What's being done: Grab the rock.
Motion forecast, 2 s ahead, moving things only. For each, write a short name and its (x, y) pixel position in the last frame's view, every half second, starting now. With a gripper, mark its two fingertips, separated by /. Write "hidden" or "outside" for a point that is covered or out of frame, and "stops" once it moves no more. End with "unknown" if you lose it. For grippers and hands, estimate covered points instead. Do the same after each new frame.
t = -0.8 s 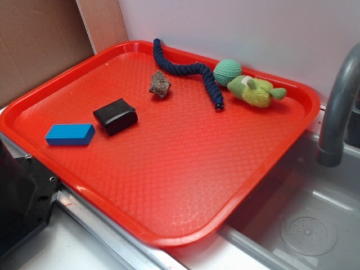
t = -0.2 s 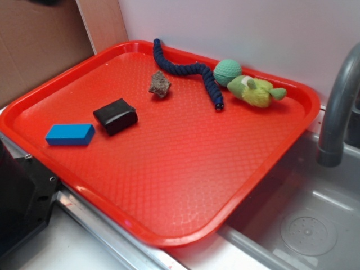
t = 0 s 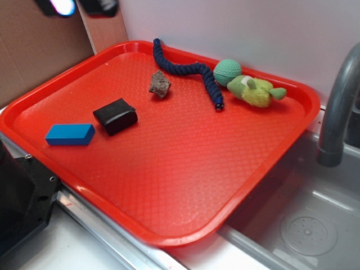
brown rock: (160, 84) (160, 84) (159, 84) (158, 84) (149, 74)
robot's right gripper: (70, 15)/(106, 13) (134, 59)/(169, 50) (143, 79)/(179, 74) (150, 92)/(177, 90) (146, 89)/(172, 87)

